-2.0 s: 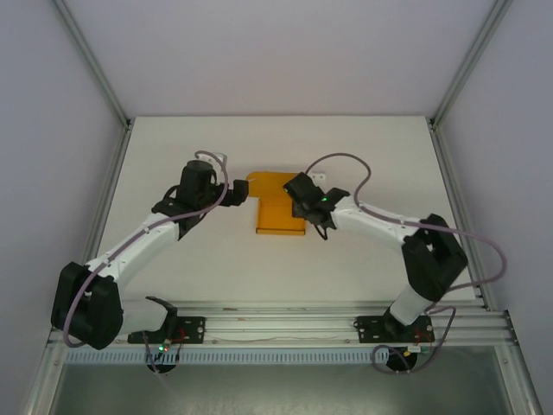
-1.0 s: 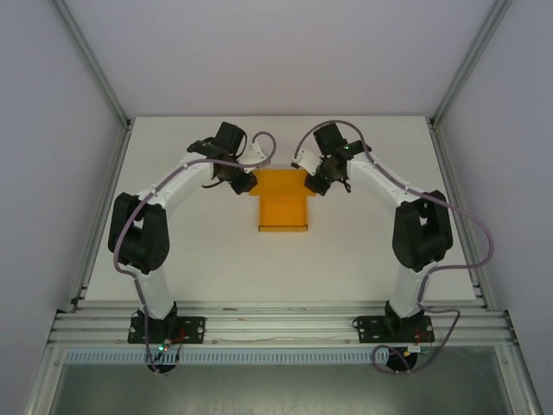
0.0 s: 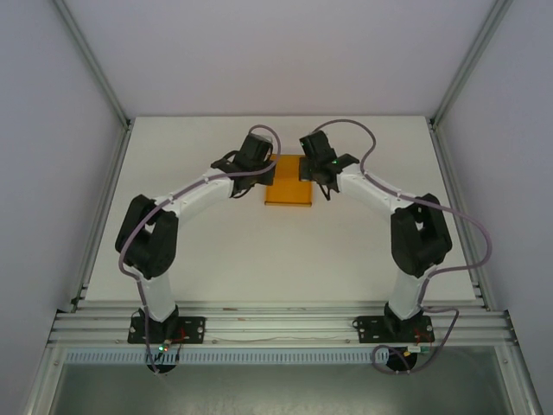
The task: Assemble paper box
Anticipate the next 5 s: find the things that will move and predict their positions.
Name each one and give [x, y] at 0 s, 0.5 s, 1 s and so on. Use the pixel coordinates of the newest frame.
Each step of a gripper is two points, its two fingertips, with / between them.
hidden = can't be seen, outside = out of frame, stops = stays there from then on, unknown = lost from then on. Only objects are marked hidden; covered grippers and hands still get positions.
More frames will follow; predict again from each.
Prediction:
orange paper box: [289, 180] [288, 181] [285, 187] [282, 192] stops
robot's left gripper: [268, 166]/[268, 167] [271, 165]/[271, 165] [270, 179]/[274, 179] [254, 178]/[283, 179] [229, 172]/[257, 165] [250, 187]/[270, 181] [251, 192]/[268, 188] [257, 192]/[271, 188] [258, 190]/[262, 188] stops
robot's right gripper: [305, 166]/[305, 165] [304, 168]/[305, 168] [305, 178]/[306, 177] [299, 183]/[300, 183] [298, 186]/[299, 185] [294, 199]/[299, 198] [294, 213]/[310, 206] [305, 212]/[334, 204] [306, 190]/[333, 189] [293, 183]/[313, 188] [286, 182]/[297, 189]

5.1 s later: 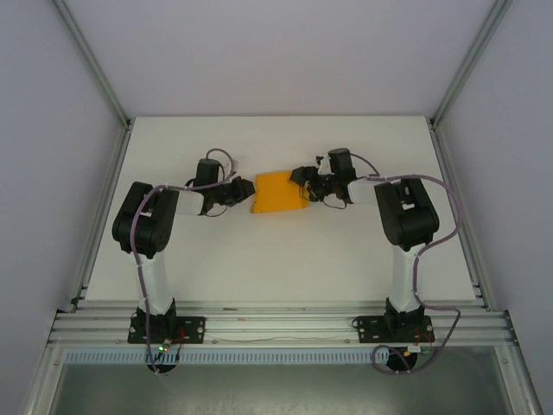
orange paper box: [280, 191] [281, 185] [297, 178] [303, 177] [302, 177] [298, 183] [292, 204] [289, 213] stops
robot's left gripper: [257, 189]/[258, 188] [249, 175]/[266, 173] [275, 169]/[286, 202] [277, 166]/[281, 198] [282, 173]/[284, 186] [280, 177]/[281, 189] [274, 203]/[275, 215] [275, 209]/[275, 219] stops
robot's right gripper: [285, 181]/[293, 187] [290, 176]/[295, 180] [315, 163]/[320, 172] [312, 170]/[316, 181] [310, 169]/[314, 182] [323, 161]/[339, 181] [330, 171]/[353, 162] [313, 206]/[323, 193] [311, 203]/[317, 197] [310, 195]/[310, 195] [307, 195]/[308, 195]

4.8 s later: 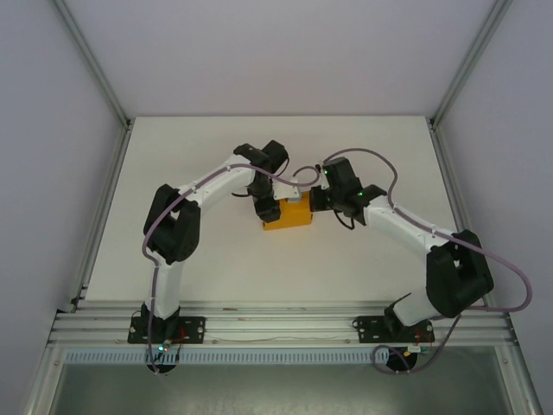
robot's left gripper: [273, 208]/[275, 218] [273, 202]/[277, 218] [273, 181]/[286, 208] [251, 184]/[269, 198] [259, 190]/[268, 195] [261, 195]/[261, 195] [257, 200]/[258, 200] [258, 203]/[259, 203] [262, 209]/[263, 209] stops
robot's right gripper: [308, 196]/[308, 195] [308, 196]/[309, 196] [310, 196]/[310, 196] [308, 196]/[308, 196] [308, 197]/[308, 197] [305, 198]/[306, 198] [301, 203]/[302, 202] [302, 202]/[303, 202] [305, 205]/[306, 205] [298, 210]/[312, 206] [298, 197]/[316, 195]

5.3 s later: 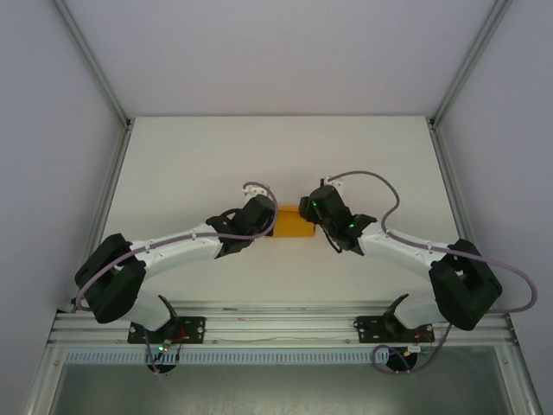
orange paper box: [290, 220] [290, 226] [290, 226] [290, 226] [289, 226] [288, 226] [287, 226] [287, 224] [288, 221] [289, 211] [291, 200]
robot's left gripper: [264, 212]/[268, 212] [253, 220]/[275, 229] [250, 211]/[276, 214] [259, 220]/[275, 220] [266, 221]/[271, 220] [266, 220]/[272, 219] [250, 192]/[279, 193] [206, 190]/[238, 186] [190, 203]/[222, 197] [185, 204]/[216, 196] [185, 208]/[216, 200]
robot's right gripper: [301, 203]/[317, 202] [301, 205]/[316, 204] [301, 205]/[315, 204] [302, 206]/[314, 206] [307, 208]/[311, 207] [307, 205]/[310, 204] [293, 193]/[314, 185] [285, 227]/[281, 194] [288, 238]/[277, 212] [284, 221]/[280, 207] [288, 207]/[283, 181]

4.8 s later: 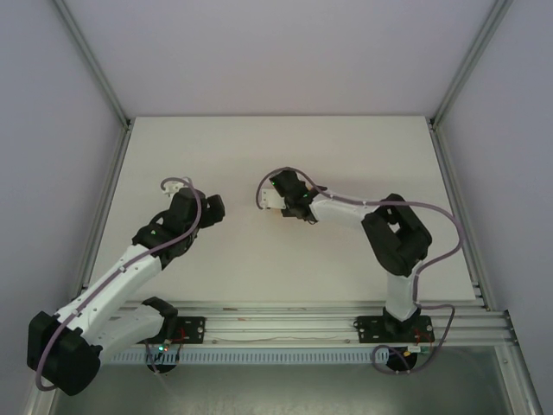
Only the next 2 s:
robot's left gripper: [183, 208]/[215, 199] [186, 208]/[217, 200] [169, 195]/[200, 185] [147, 202]/[177, 192] [154, 194]/[185, 187]
robot's right gripper: [285, 201]/[283, 187] [290, 228]/[281, 200] [307, 207]/[321, 177] [368, 202]/[398, 200] [378, 188]/[407, 192]

